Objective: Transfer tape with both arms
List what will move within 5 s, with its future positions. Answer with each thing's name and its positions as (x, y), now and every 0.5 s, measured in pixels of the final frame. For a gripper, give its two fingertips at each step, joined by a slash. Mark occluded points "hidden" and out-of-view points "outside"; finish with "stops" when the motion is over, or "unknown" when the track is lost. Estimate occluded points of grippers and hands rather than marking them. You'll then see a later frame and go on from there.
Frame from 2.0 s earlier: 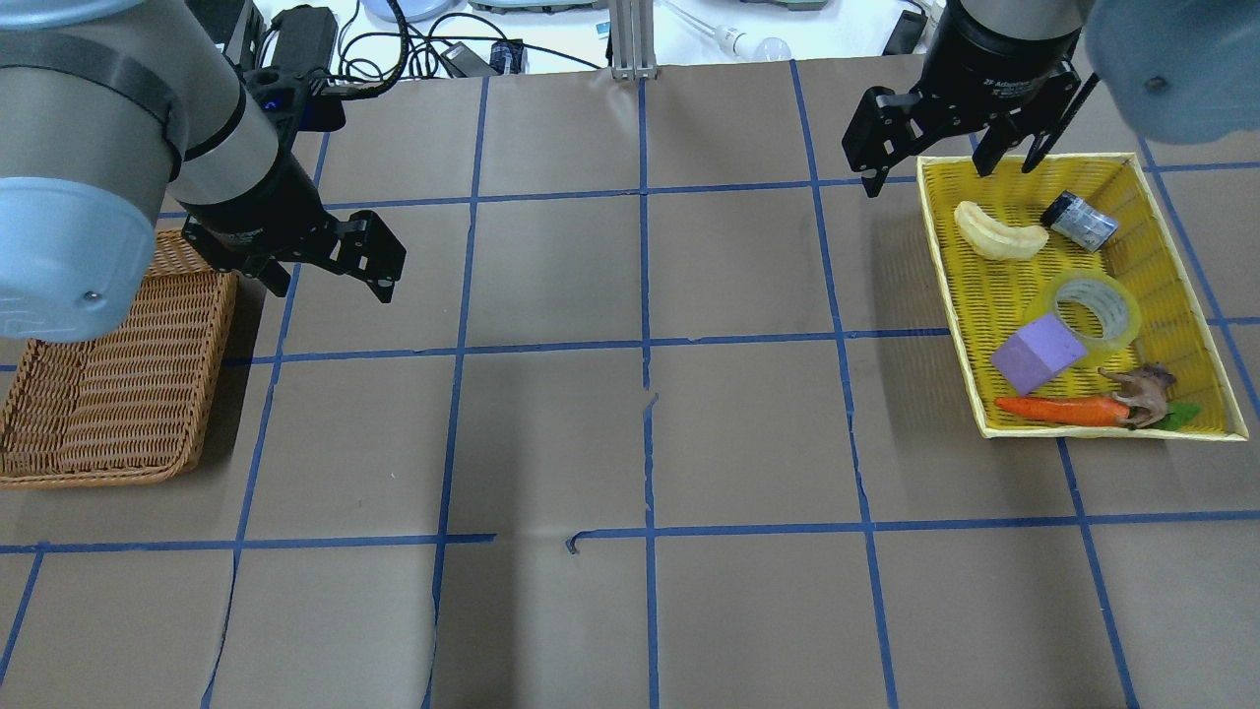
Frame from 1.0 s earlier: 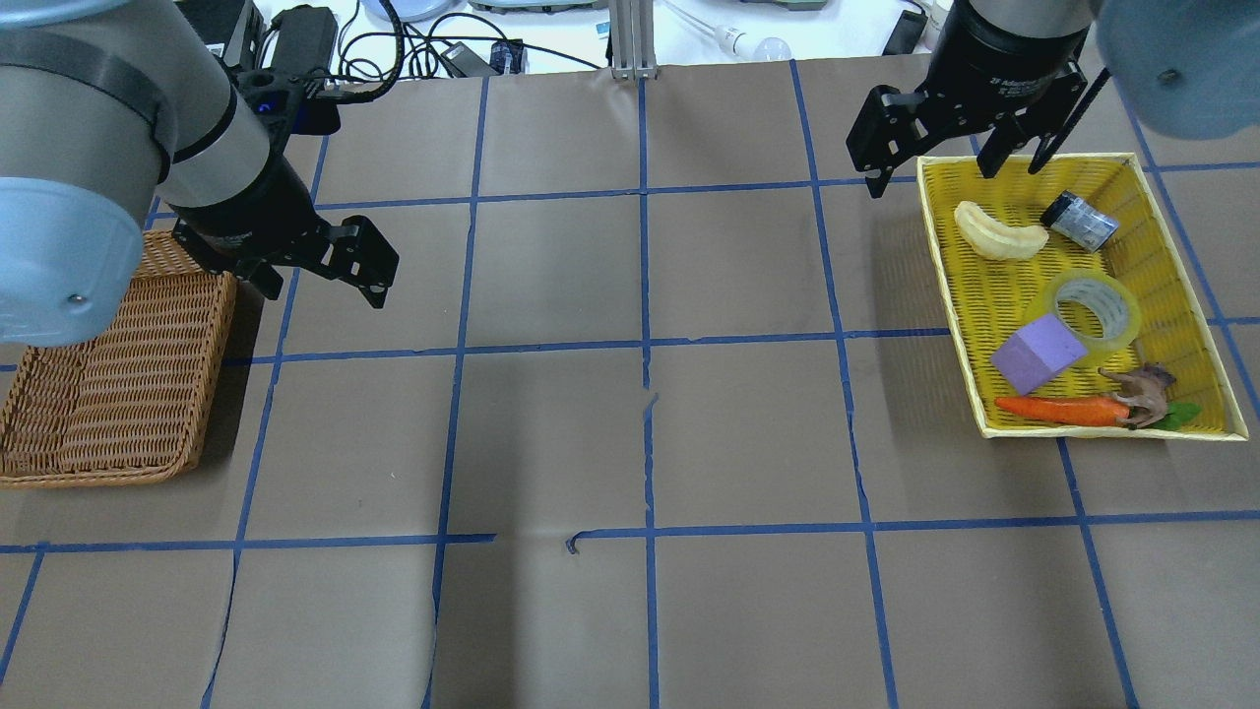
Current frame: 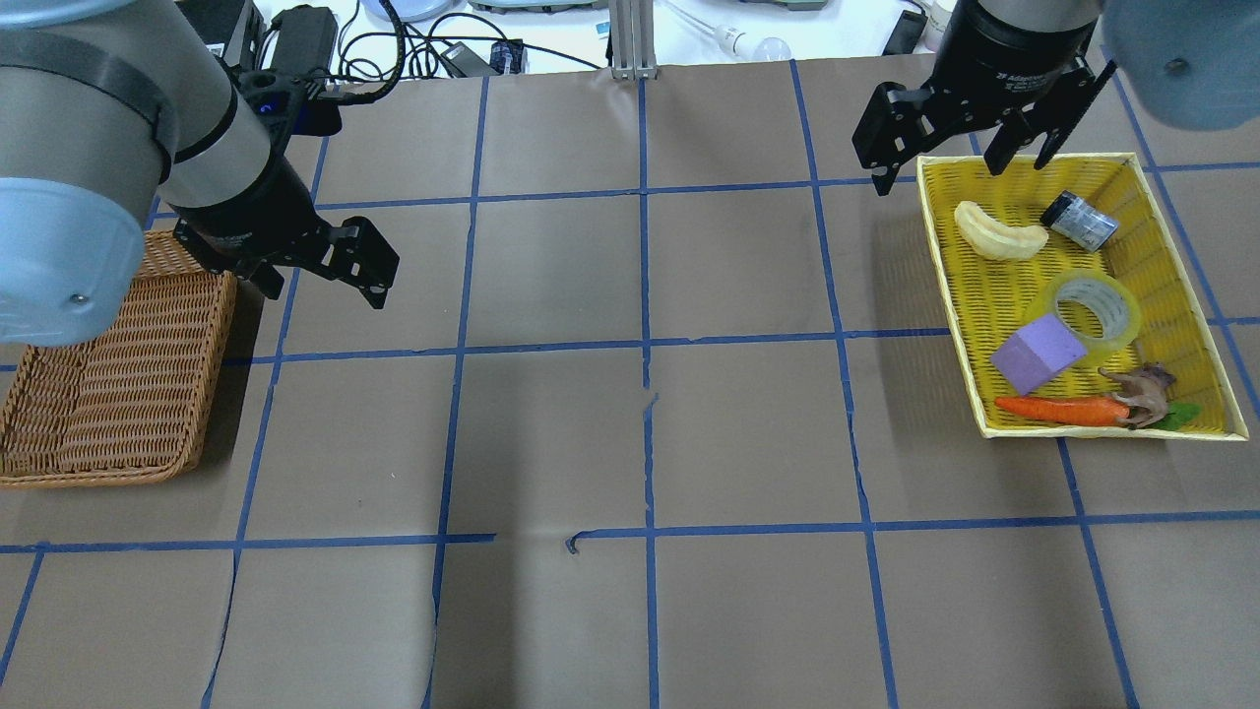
yellow tape roll: (1093, 313) (1093, 313) (1093, 313) (1093, 313) (1093, 313) (1093, 313) (1092, 309) (1094, 274) (997, 219) (825, 186) (669, 232)
robot's right gripper: (881, 185)/(985, 168) (892, 185)/(996, 168) (931, 184)/(1031, 166) (1065, 189)/(1139, 155) (1130, 246)/(1181, 209) (1093, 293)/(1132, 266) (1092, 299)/(1107, 289) (1112, 265)/(1123, 257) (1067, 180)/(1079, 171) (841, 170)/(855, 165) (699, 222)/(713, 218)

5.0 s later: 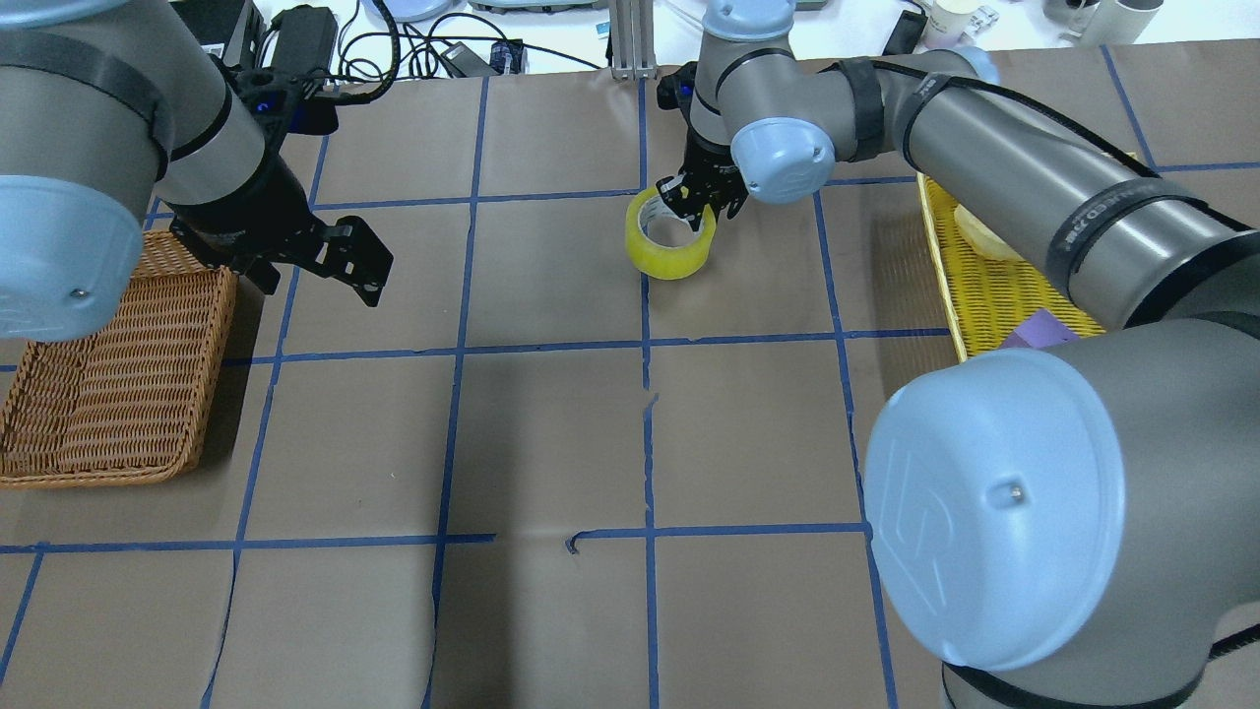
yellow tape roll: (669, 232) (637, 268) (632, 270) (632, 270) (632, 270) (632, 270) (634, 261) (638, 247) (527, 215) (329, 172) (79, 254)
robot's left gripper: (279, 286)/(373, 296) (277, 275)/(370, 284) (280, 259)/(372, 267) (344, 238)/(428, 230) (457, 215)/(528, 200) (540, 249)/(604, 238) (571, 276)/(628, 267) (600, 264)/(616, 261) (544, 202)/(560, 200) (291, 154)/(309, 156) (43, 236)/(60, 239)
robot's right gripper: (699, 222)/(713, 218) (662, 260)/(676, 256) (647, 242)/(686, 232) (675, 192)/(754, 173) (786, 214)/(883, 199) (809, 239)/(911, 232) (827, 210)/(932, 206) stops

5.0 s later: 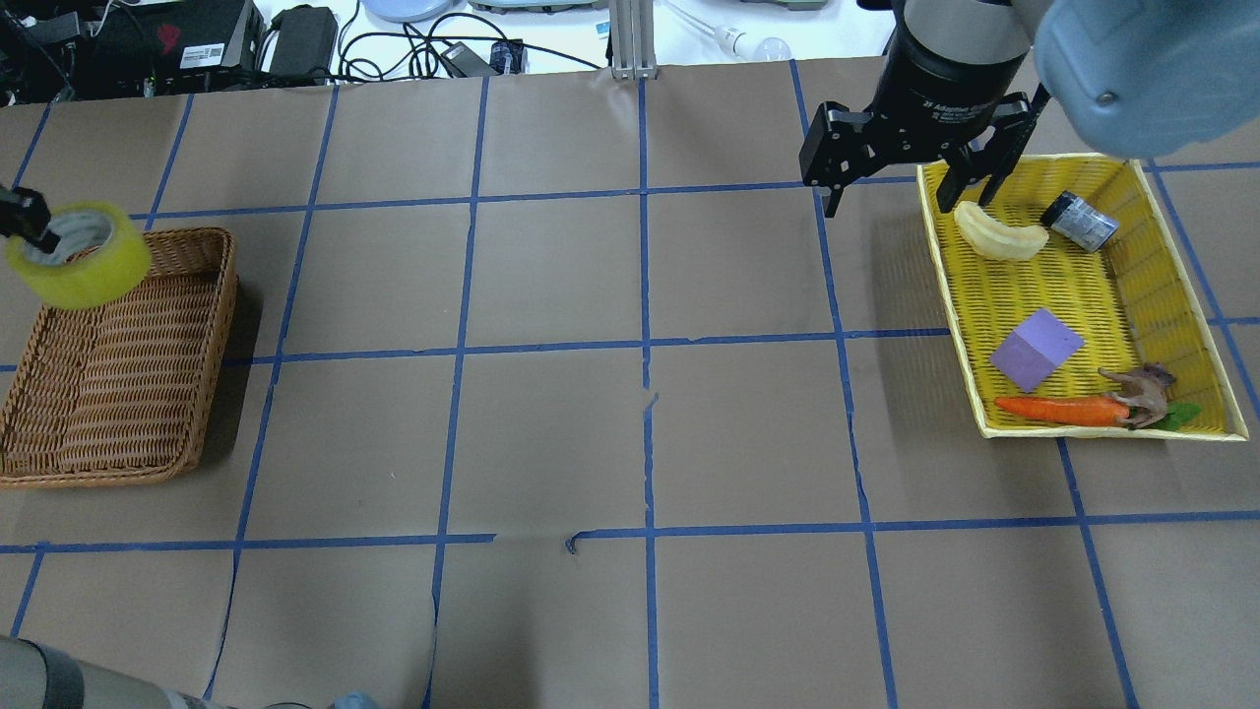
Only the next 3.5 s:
yellow tape roll: (79, 254) (94, 320) (105, 341) (116, 354) (126, 368) stops
robot's left gripper: (43, 236)/(60, 239) (51, 316)/(66, 317) (62, 332)/(91, 334) (2, 315)/(71, 316) outside/(92, 237) (156, 188)/(257, 185) (290, 193)/(389, 189) (310, 205)/(408, 201)

